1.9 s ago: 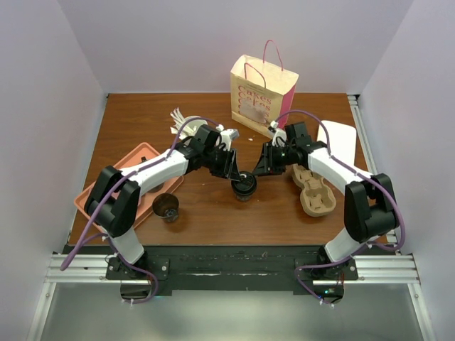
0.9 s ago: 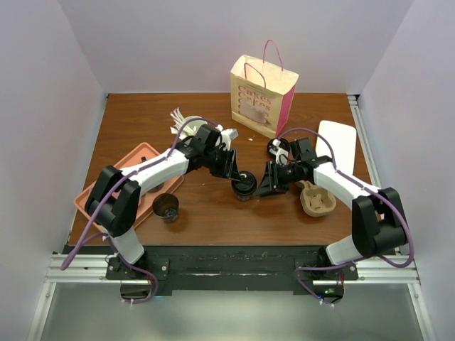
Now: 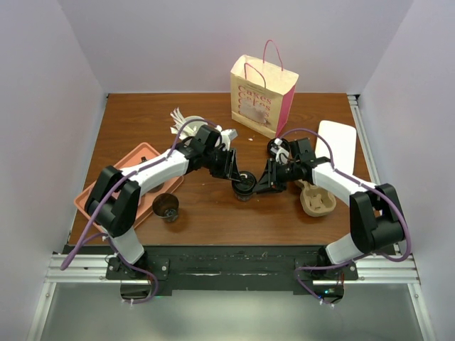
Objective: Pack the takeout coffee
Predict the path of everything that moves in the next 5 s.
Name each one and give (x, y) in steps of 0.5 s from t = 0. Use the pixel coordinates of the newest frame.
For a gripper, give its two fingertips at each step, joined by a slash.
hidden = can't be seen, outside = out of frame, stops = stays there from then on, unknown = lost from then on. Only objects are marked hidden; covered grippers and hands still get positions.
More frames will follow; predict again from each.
robot's left gripper: (232, 181)/(238, 182) (232, 181)/(237, 181) (231, 180)/(237, 180) (231, 182)/(237, 181) (231, 183)/(237, 182) (225, 180)/(233, 181) (223, 181)/(233, 182) (217, 172)/(228, 175) (215, 176)/(224, 178) stops
robot's right gripper: (254, 191)/(257, 193) (255, 187)/(259, 188) (254, 172)/(263, 175) (248, 176)/(261, 180) (243, 182)/(253, 185) (240, 183)/(247, 184) (240, 180)/(247, 180) stops

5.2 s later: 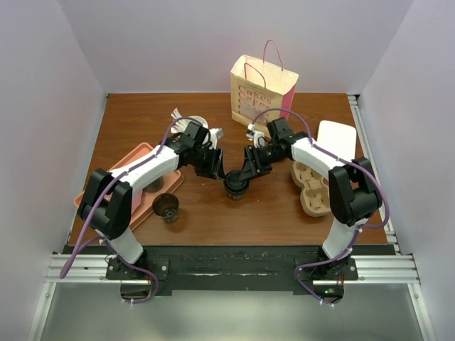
dark coffee cup with black lid: (236, 185) (236, 185) (236, 185) (237, 185) (237, 185) (237, 184) (241, 179) (257, 170) (276, 169) (280, 170) (281, 170)
robot's left gripper: (215, 177)/(224, 178) (214, 177)/(223, 178) (217, 171)/(227, 172) (200, 150)/(222, 152) (180, 153)/(203, 153) (177, 155)/(200, 156) stops
robot's right gripper: (240, 180)/(246, 180) (240, 178)/(251, 177) (242, 167)/(255, 166) (237, 170)/(255, 166) (229, 183)/(249, 177) (228, 185)/(247, 178) (232, 181)/(249, 175) (253, 164)/(271, 160) (270, 167)/(288, 165) (271, 167)/(292, 165) (268, 150)/(292, 147)

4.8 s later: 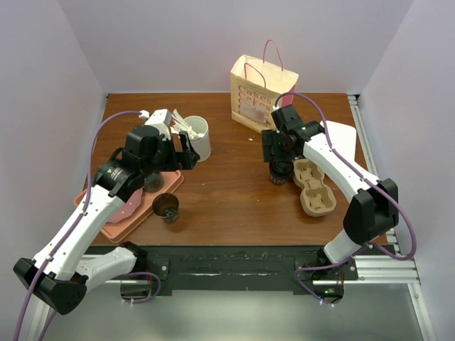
paper bag with pink handles: (262, 96) (262, 96) (262, 96) (263, 95) (263, 93) (264, 91) (256, 93) (238, 122) (245, 151) (234, 170) (225, 171)
robot's left gripper: (173, 156)/(197, 156) (180, 156)/(203, 158) (182, 157)/(203, 159) (182, 159)/(202, 160) (180, 158)/(200, 159) (174, 158)/(195, 159) (167, 155)/(189, 154) (155, 143)/(180, 142) (155, 148)/(181, 146) (156, 161)/(181, 157) (157, 162)/(182, 158)
robot's right gripper: (269, 160)/(293, 158) (264, 103)/(287, 95) (266, 96)/(280, 88) (265, 95)/(275, 88) (269, 91)/(269, 91) (271, 82)/(271, 82) (258, 82)/(258, 82) (265, 118)/(265, 118) (262, 145)/(262, 145) (253, 158)/(253, 158) (242, 177)/(243, 174)

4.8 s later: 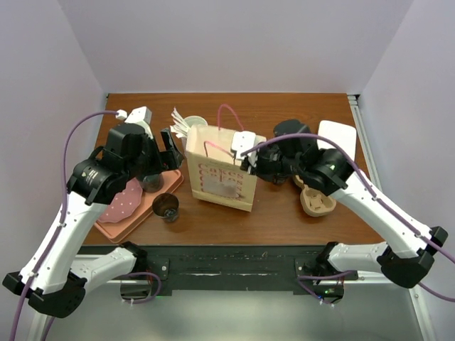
paper bag with pink handles: (225, 168) (227, 177) stops
brown pulp cup carrier: (314, 185) (314, 185) (314, 185) (314, 185) (314, 185) (314, 185) (314, 185) (314, 185) (314, 185) (316, 178) (313, 138)
robot's left gripper: (157, 161)/(182, 157) (162, 164)/(186, 161) (172, 163)/(194, 163) (163, 159)/(188, 158) (170, 167)/(193, 168) (168, 170)/(193, 174) (166, 170)/(191, 174) (167, 170)/(192, 174) (167, 169)/(192, 173) (167, 168)/(193, 172) (168, 165)/(194, 169)
robot's right gripper: (241, 167)/(241, 167) (249, 187)/(253, 169) (267, 147)/(283, 139) (303, 164)/(319, 162) (306, 178)/(319, 177) (307, 180)/(317, 178) (307, 181)/(319, 179) (308, 184)/(317, 182) (309, 184)/(317, 182) (312, 177)/(319, 175) (317, 145)/(325, 143)

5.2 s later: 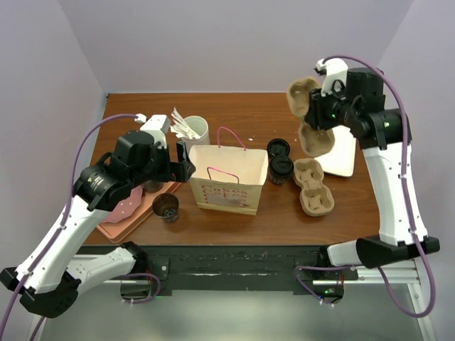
paper bag with pink handles: (227, 178) (227, 178) (228, 178) (231, 178) (232, 185) (235, 184) (238, 184) stops
brown pulp cup carrier: (311, 117) (259, 125) (216, 135) (217, 153) (223, 159) (224, 163) (226, 166) (226, 164) (223, 153) (216, 146) (214, 151)
robot's left gripper: (167, 164)/(193, 167) (168, 157)/(192, 157) (174, 159)/(191, 158) (180, 167)/(193, 166) (173, 164)/(188, 161) (187, 167)/(195, 165) (196, 165)/(196, 165) (199, 162)/(199, 162) stops
robot's right gripper: (306, 118)/(315, 115) (238, 117)/(244, 110) (215, 141)/(219, 132) (218, 156)/(221, 148) (223, 163)/(225, 154) (223, 169)/(224, 159) (227, 170)/(227, 161) (228, 170)/(228, 160) (225, 160)/(227, 150) (217, 151)/(220, 141) (215, 155)/(217, 145)

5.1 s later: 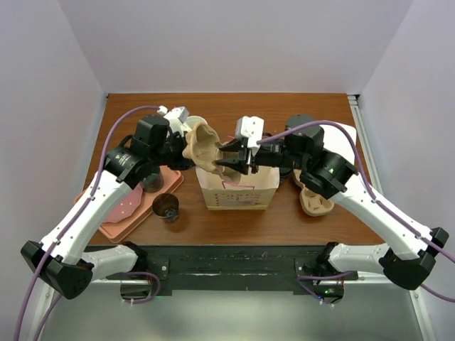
paper bag with pink handles: (237, 180) (240, 180) (243, 180) (245, 182) (247, 183) stops
brown pulp cup carrier: (214, 152) (232, 166) (240, 173) (244, 177) (247, 181) (247, 184) (246, 187) (245, 191) stops
robot's left gripper: (200, 161)/(200, 161) (204, 159)/(204, 159) (209, 156)/(209, 156) (210, 156)/(210, 156) (209, 155)/(212, 155) (207, 154)/(212, 154) (207, 158)/(212, 159) (199, 158)/(208, 159) (197, 156)/(209, 156) (198, 165)/(210, 166) (206, 166)/(210, 167)
robot's right gripper: (217, 160)/(219, 150) (236, 174)/(237, 165) (241, 173)/(242, 165) (244, 176)/(245, 167) (248, 178)/(249, 170) (249, 182)/(250, 174) (251, 189)/(252, 181) (249, 190)/(253, 172) (238, 169)/(248, 153) (257, 153)/(274, 150) (278, 168)/(290, 166)

